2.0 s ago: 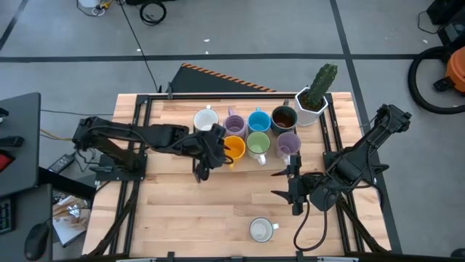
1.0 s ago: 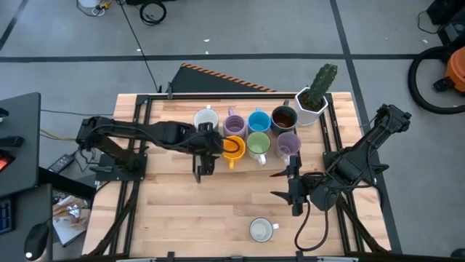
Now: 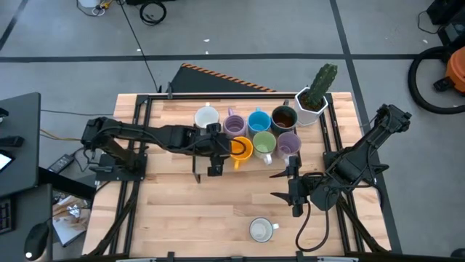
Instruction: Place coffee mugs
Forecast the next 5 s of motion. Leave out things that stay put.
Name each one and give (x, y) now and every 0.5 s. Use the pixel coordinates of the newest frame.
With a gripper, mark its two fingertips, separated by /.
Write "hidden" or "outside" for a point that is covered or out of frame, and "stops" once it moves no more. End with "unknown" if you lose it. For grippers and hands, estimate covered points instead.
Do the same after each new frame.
robot's left gripper: (228, 147)/(229, 156) (218, 157)/(218, 167) (223, 167)/(223, 177) (237, 168)/(236, 178) (238, 168)/(236, 179) (226, 172)/(223, 182) (207, 185)/(205, 197) (210, 196)/(208, 208) (210, 202)/(209, 214) (206, 206)/(206, 217) (202, 211)/(202, 222)
robot's right gripper: (271, 193)/(270, 177) (271, 193)/(270, 177) (271, 191)/(271, 175) (271, 193)/(271, 177) (270, 191)/(269, 175) (273, 199)/(270, 183) (272, 212)/(268, 197) (275, 222)/(270, 208) (282, 231)/(276, 217) (278, 246)/(270, 235) (276, 248)/(267, 238)

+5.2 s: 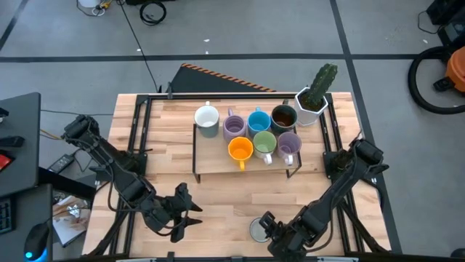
light gray mug with white handle: (262, 230) (261, 230) (259, 226) (254, 208) (248, 196) stops
robot's right gripper: (275, 248)/(267, 239) (275, 245)/(267, 236) (268, 235)/(262, 227) (257, 220)/(255, 218) (249, 209)/(248, 207) (245, 208)/(244, 203) (245, 214)/(242, 202) (256, 217)/(251, 202) (272, 206)/(272, 191) (266, 199)/(269, 185) (262, 201)/(264, 188)

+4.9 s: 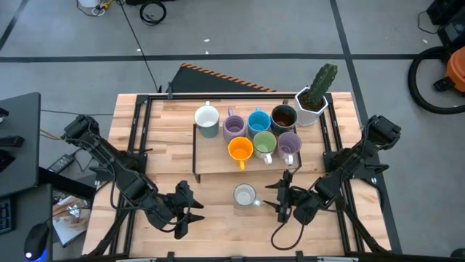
light gray mug with white handle: (246, 196) (246, 196) (246, 196) (245, 196) (244, 197) (243, 198) (239, 197) (238, 196) (235, 195) (232, 193) (231, 193)
robot's right gripper: (263, 200)/(266, 186) (259, 210)/(258, 196) (265, 219)/(266, 206) (268, 201)/(272, 190) (261, 198)/(260, 188) (253, 203)/(254, 192) (247, 202)/(251, 191) (254, 217)/(254, 205) (247, 222)/(246, 211) (233, 224)/(232, 213) (242, 227)/(241, 216)

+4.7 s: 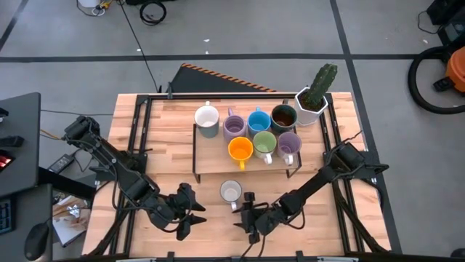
robot's left gripper: (206, 211)/(206, 221) (205, 212)/(206, 222) (205, 212)/(206, 222) (212, 218)/(213, 228) (220, 223)/(221, 233) (228, 216)/(229, 226) (226, 206)/(225, 216) (231, 196)/(230, 206) (236, 201)/(237, 210) stops
robot's right gripper: (233, 224)/(232, 213) (243, 220)/(242, 209) (233, 220)/(232, 209) (247, 217)/(245, 206) (269, 203)/(269, 192) (274, 202)/(273, 191) (271, 204)/(270, 193) (271, 204)/(270, 193) (272, 206)/(271, 194) (271, 206)/(270, 195) (272, 214)/(269, 202)

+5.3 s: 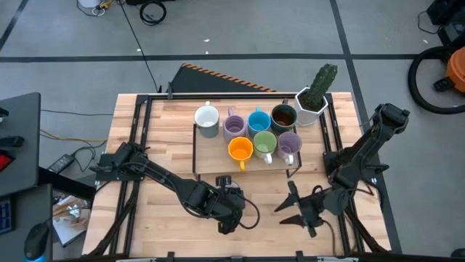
light gray mug with white handle: (231, 194) (231, 194) (231, 193) (231, 193) (230, 193) (230, 193) (230, 193) (230, 194) (226, 195) (211, 195) (206, 187)
robot's left gripper: (237, 198)/(237, 207) (240, 196)/(242, 206) (233, 193)/(235, 201) (225, 196)/(225, 204) (228, 195)/(226, 207) (228, 198)/(226, 208) (230, 202)/(228, 210) (228, 201)/(226, 209) (224, 205)/(224, 207) (210, 206)/(210, 208) (205, 199)/(205, 201)
robot's right gripper: (278, 223)/(274, 211) (286, 213)/(282, 202) (283, 209)/(280, 198) (283, 209)/(279, 198) (282, 209)/(278, 198) stops

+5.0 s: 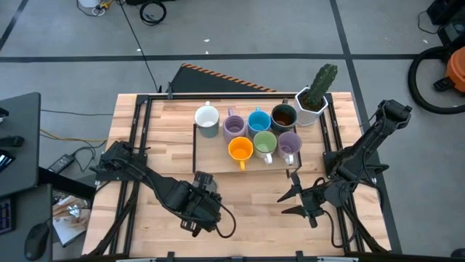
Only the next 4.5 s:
light gray mug with white handle: (206, 187) (206, 173) (207, 159) (208, 151) hidden hidden hidden hidden (214, 147) (214, 147)
robot's left gripper: (205, 199)/(205, 201) (203, 188)/(202, 190) (204, 171)/(204, 173) (208, 165)/(207, 167) (211, 162)/(210, 164) (211, 160)/(210, 162) (213, 154)/(212, 160) (213, 152)/(211, 163) (213, 150)/(212, 162) (208, 142)/(208, 154)

